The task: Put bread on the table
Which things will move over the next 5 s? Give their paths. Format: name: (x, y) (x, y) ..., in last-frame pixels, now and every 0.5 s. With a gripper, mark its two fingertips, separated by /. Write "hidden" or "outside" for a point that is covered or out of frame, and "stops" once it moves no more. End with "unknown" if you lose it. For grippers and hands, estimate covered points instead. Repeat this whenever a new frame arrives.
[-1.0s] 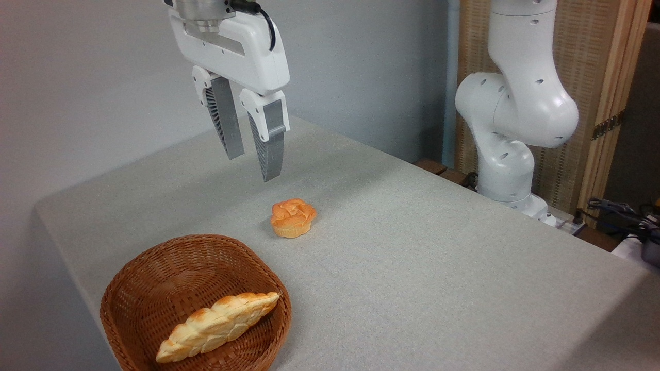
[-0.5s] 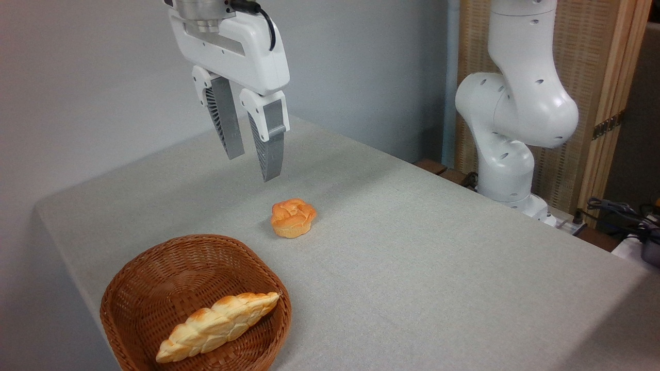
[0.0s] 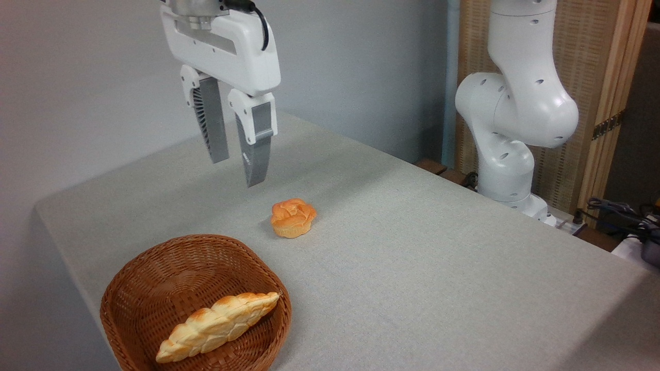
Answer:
long braided bread: (217, 326) (217, 326) (217, 326) (217, 326) (217, 326) (216, 326) (216, 326) (213, 323) (204, 312) (224, 255) (286, 204)
white gripper with gray fingers: (220, 161)/(256, 184) (194, 227)/(228, 256) (195, 265)/(221, 296) (198, 289)/(220, 321) (202, 304)/(222, 334) (205, 310)/(224, 337) (209, 314)/(222, 334) (207, 312)/(218, 329) (199, 299)/(208, 313) (217, 243)/(228, 256) (281, 193)/(293, 203)

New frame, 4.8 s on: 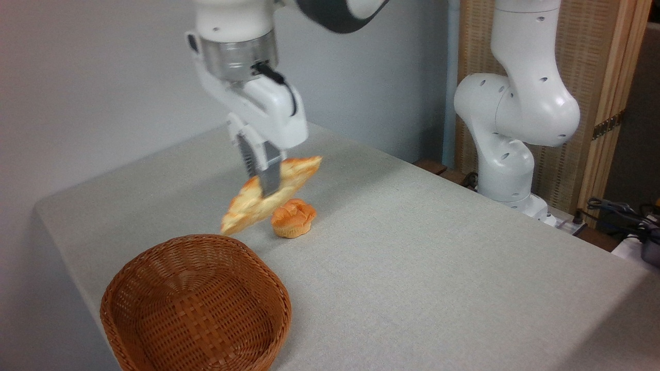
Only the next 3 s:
long braided bread: (268, 193) (313, 222) (334, 224) (348, 231) (357, 247) (367, 258) (367, 258)
white gripper with gray fingers: (259, 184)/(271, 195) (315, 206)/(327, 215) (311, 213)/(337, 234) (320, 226)/(355, 254) (318, 223)/(355, 250) (273, 181)/(312, 207) (247, 157)/(284, 179)

